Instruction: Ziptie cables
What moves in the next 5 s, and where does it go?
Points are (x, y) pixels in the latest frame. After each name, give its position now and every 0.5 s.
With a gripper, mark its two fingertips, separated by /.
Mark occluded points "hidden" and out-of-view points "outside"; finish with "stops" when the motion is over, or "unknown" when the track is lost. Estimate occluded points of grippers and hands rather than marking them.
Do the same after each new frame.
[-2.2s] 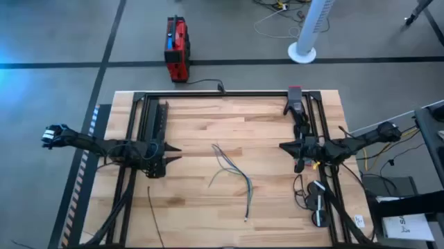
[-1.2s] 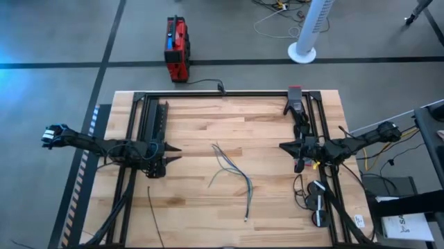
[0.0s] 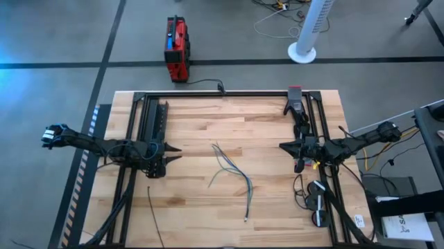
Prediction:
multicoloured cable bundle: (237, 174) (237, 174) (237, 174) (237, 174) (237, 174) (237, 175) (237, 175) (234, 169) (232, 162) (221, 152) (221, 152)
left gripper: (182, 150)/(182, 156) (165, 127)/(166, 133) (187, 129)/(189, 134) (217, 144)/(217, 149) (230, 158)/(230, 162) (238, 172)/(239, 175) (247, 185)/(248, 187) (243, 174)/(244, 175) (239, 162)/(239, 164) (228, 148)/(228, 149) (229, 148)/(229, 149)
right gripper: (279, 144)/(279, 146) (279, 144)/(279, 146) (279, 144)/(279, 146) (279, 144)/(279, 146) (279, 144)/(279, 146) (279, 144)/(279, 146) (279, 144)/(279, 146) (275, 152)/(275, 154) (272, 161)/(272, 163) (266, 148)/(265, 154) (256, 148)/(255, 154)

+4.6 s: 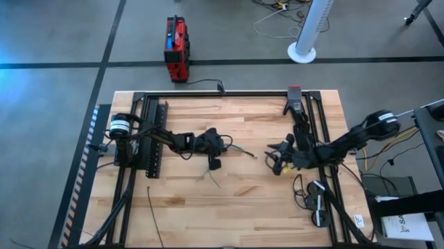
multicoloured cable bundle: (220, 152) (221, 151) (221, 152) (224, 149) (232, 132) (239, 114) (240, 118) (240, 122) stops
left gripper: (227, 149)/(227, 150) (230, 147)/(230, 149) (230, 148)/(230, 149) (230, 146)/(230, 151) (230, 145)/(230, 152) (210, 149)/(209, 158) (186, 168)/(183, 174) (163, 187)/(158, 191) (152, 193)/(147, 196) (150, 194)/(148, 194) (161, 196)/(160, 197)
right gripper: (266, 145)/(264, 152) (254, 149)/(253, 155) (251, 151)/(251, 154) (255, 146)/(255, 147) (257, 124)/(257, 125) (262, 104)/(262, 106) (261, 110)/(261, 112) (259, 117)/(259, 118) (259, 121)/(259, 122) stops

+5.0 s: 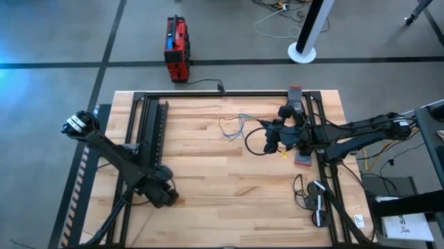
multicoloured cable bundle: (240, 123) (233, 116) (225, 109) (218, 102) (228, 100) (215, 124) (214, 136) (213, 148) (213, 153) stops
black zip tie: (148, 220) (170, 194) (191, 169) (213, 143) (230, 130) (231, 146) (230, 153) (229, 159) (228, 162) stops
left gripper: (161, 196)/(160, 197) (179, 175)/(178, 177) (197, 155)/(197, 156) (216, 134)/(216, 136) (234, 128)/(234, 129) (240, 160)/(240, 162) (235, 171)/(235, 173) (231, 182)/(230, 183) (228, 186)/(227, 187) (225, 186)/(225, 187) (223, 186)/(222, 187)
right gripper: (259, 121)/(259, 122) (252, 113)/(252, 114) (245, 104)/(245, 106) (238, 96)/(238, 98) (250, 93)/(250, 94) (237, 124)/(237, 126) (240, 142)/(242, 147) (242, 159)/(246, 167) (241, 159)/(244, 168) (237, 148)/(238, 156) (234, 136)/(233, 143)

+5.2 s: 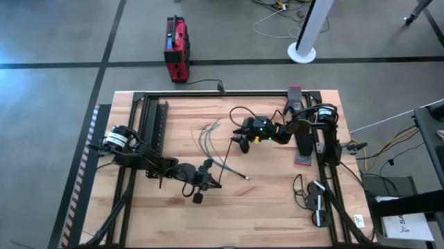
black zip tie: (225, 162) (220, 161) (217, 159) (214, 158) (211, 159) (211, 159) (210, 156) (211, 153) (212, 155) (213, 155) (214, 151)
left gripper: (222, 186)/(221, 187) (223, 187)/(222, 188) (223, 187)/(222, 188) (224, 187)/(223, 188) (225, 186)/(224, 187) (216, 182)/(215, 184) (205, 176)/(205, 177) (203, 173)/(203, 175) stops
right gripper: (232, 131)/(230, 138) (231, 138)/(229, 146) (232, 144)/(230, 151) (234, 146)/(234, 149) (239, 141)/(239, 142) (230, 150)/(230, 152) (214, 157)/(214, 159) (218, 134)/(218, 138) (223, 126)/(220, 132) (226, 127)/(222, 133) (231, 126)/(228, 131)

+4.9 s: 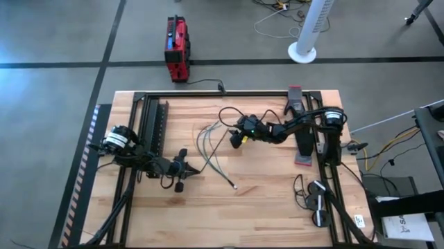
right gripper: (232, 126)/(229, 131) (227, 125)/(223, 131) (228, 126)/(224, 131) (228, 126)/(224, 130) (227, 127)/(223, 131) (226, 130)/(221, 134) (225, 130)/(221, 133) (224, 129)/(220, 130) (223, 128)/(219, 130) (220, 132)/(218, 133) (217, 136)/(216, 137)

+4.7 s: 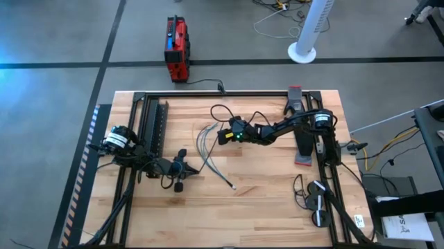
black zip tie: (212, 150) (212, 152) (212, 154) (210, 161) (209, 164) stops
left gripper: (200, 172)/(200, 173) (201, 171)/(201, 173) (202, 171)/(202, 172) (205, 169)/(205, 171) stops
right gripper: (219, 134)/(217, 136) (216, 137)/(215, 139) (213, 141)/(212, 142) (210, 150)/(209, 151) (209, 158)/(209, 159) (209, 156)/(209, 158) (209, 156)/(209, 158) (210, 156)/(210, 158) (209, 157)/(209, 158) stops

